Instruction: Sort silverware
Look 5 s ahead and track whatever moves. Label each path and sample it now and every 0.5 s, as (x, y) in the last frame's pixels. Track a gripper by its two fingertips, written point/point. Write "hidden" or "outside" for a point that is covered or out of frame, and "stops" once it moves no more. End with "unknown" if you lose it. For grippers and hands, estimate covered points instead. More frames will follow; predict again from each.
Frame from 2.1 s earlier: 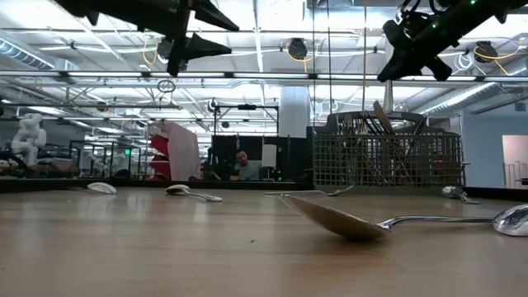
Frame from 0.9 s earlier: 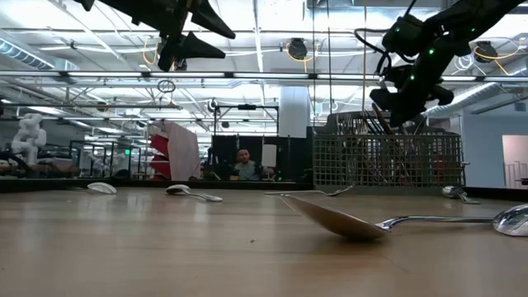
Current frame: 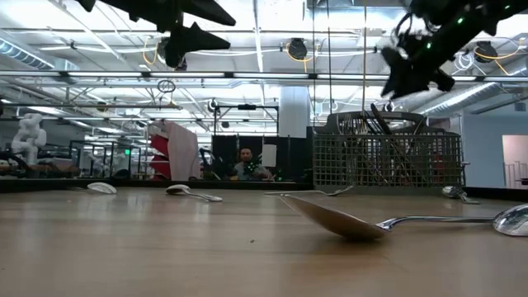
silver spoon: (521, 221) (521, 221) (521, 221) (521, 221) (521, 221) (520, 221) (520, 219) (514, 154) (459, 46) (432, 7) (372, 15)
robot's left gripper: (229, 46)/(234, 24) (206, 92)/(201, 84) (203, 130)/(194, 130) (203, 130)/(193, 130) (208, 126)/(201, 124) (214, 121)/(207, 118) (213, 121)/(208, 118) (213, 121)/(208, 118) (215, 119)/(210, 116) (228, 106)/(227, 98) (240, 90)/(241, 78)
robot's right gripper: (383, 99)/(391, 102) (357, 23)/(358, 36) outside/(351, 11) outside/(454, 28) outside outside outside outside (440, 47)/(440, 48) outside outside

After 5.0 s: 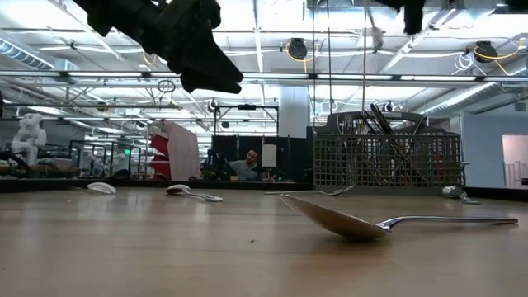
silver spoon: (372, 15) (342, 56) (321, 87) (318, 96) (319, 97) (318, 103) (317, 114) (331, 150) (345, 186) (347, 193) (347, 193)
silver fork: (314, 192) (314, 192) (314, 192) (314, 192) (314, 192) (314, 192) (314, 192) (319, 192) (324, 192) stops
robot's right gripper: outside (330, 48)/(330, 48) (318, 84)/(318, 84) (316, 92)/(316, 92) (315, 93)/(316, 93) (313, 87)/(320, 92) (320, 76)/(328, 82) (336, 43)/(338, 54) (357, 126)/(350, 125) (354, 165)/(339, 155) (346, 183)/(334, 179)

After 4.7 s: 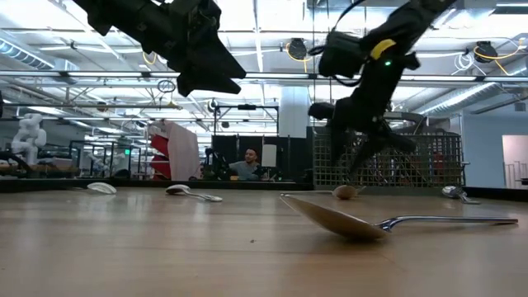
silver spoon: (347, 193) (347, 193) (348, 193) (350, 193) (318, 162) (311, 94) (315, 96) (322, 115) (328, 134) (327, 140) (326, 146)
robot's left gripper: (239, 90)/(244, 75) (234, 98)/(239, 83) (234, 99)/(239, 84) (232, 101)/(237, 87) (232, 101)/(237, 87) (232, 101)/(237, 86) (235, 97)/(239, 83) stops
robot's right gripper: (349, 176)/(334, 168) (352, 187)/(341, 184) (350, 200)/(339, 196) (352, 204)/(350, 203) (320, 168)/(320, 168) (305, 86)/(305, 86) (304, 78)/(304, 78) (321, 108)/(321, 108) (323, 117)/(326, 118) (323, 109)/(329, 111) (329, 47)/(333, 55)

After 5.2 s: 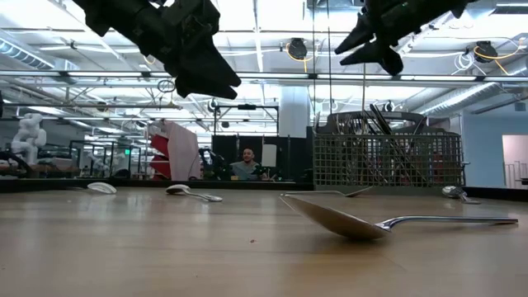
silver spoon: (459, 195) (459, 195) (459, 195) (459, 195) (454, 195) (446, 195) stops
robot's left gripper: (235, 96)/(239, 83) (223, 84)/(224, 70) (177, 93)/(177, 81) (186, 88)/(189, 71) (195, 77)/(199, 58) (195, 78)/(200, 60) stops
robot's right gripper: (334, 53)/(339, 62) (354, 63)/(361, 74) (419, 101)/(429, 108) (453, 167)/(471, 170) (470, 196)/(482, 196) (476, 207)/(477, 207) (467, 203)/(468, 203) (455, 200)/(472, 202) (431, 174)/(455, 181) (436, 197)/(458, 201) (449, 204)/(451, 204)

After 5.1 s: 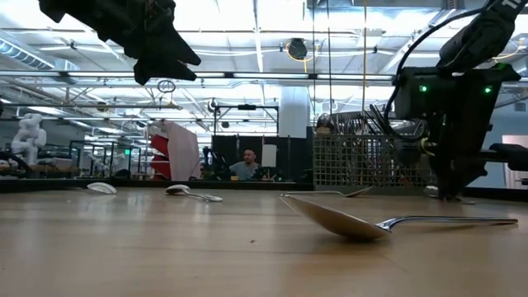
silver spoon: (446, 196) (391, 140) (333, 73) (327, 85) (320, 96) (318, 110) (323, 127) (329, 144) (331, 151) stops
robot's left gripper: (196, 78)/(200, 63) (196, 78)/(200, 63) (196, 79)/(200, 64) (196, 78)/(201, 64) (196, 78)/(201, 64) (195, 80)/(200, 66) (194, 81)/(201, 68) (194, 81)/(200, 68) (195, 79)/(199, 68) (196, 72)/(192, 58) (197, 69)/(191, 55)
robot's right gripper: (448, 203)/(451, 203) (389, 147)/(390, 148) (327, 76)/(327, 76) (323, 63)/(323, 63) (307, 79)/(307, 79) (307, 104)/(307, 104) (308, 117)/(310, 116) (318, 108)/(327, 105) (306, 67)/(317, 68) (290, 29)/(290, 50) (404, 110)/(379, 127)

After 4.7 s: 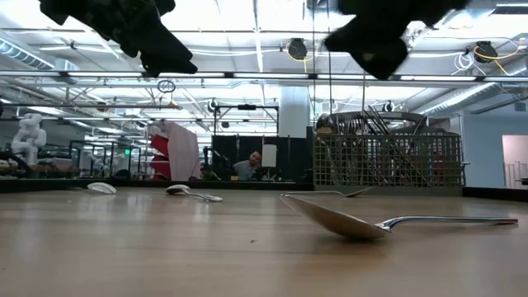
silver spoon: (389, 220) (389, 220) (389, 220) (363, 120) hidden hidden (314, 48) (317, 79) (314, 100) (322, 130) (328, 148)
robot's left gripper: (196, 71)/(191, 57) (195, 68)/(189, 52) (195, 69)/(189, 52) (196, 71)/(193, 56) (208, 58)/(206, 40) (235, 19)/outside (238, 28)/outside (239, 41)/(241, 14) (237, 48)/(242, 23) stops
robot's right gripper: (327, 11)/(318, 43) (415, 168)/(386, 173) (428, 258)/(400, 248) (389, 169)/(388, 169) outside outside (316, 49)/(316, 49) (317, 88)/(317, 88) (311, 98)/(311, 98) (314, 102)/(319, 102) (312, 77)/(319, 78)

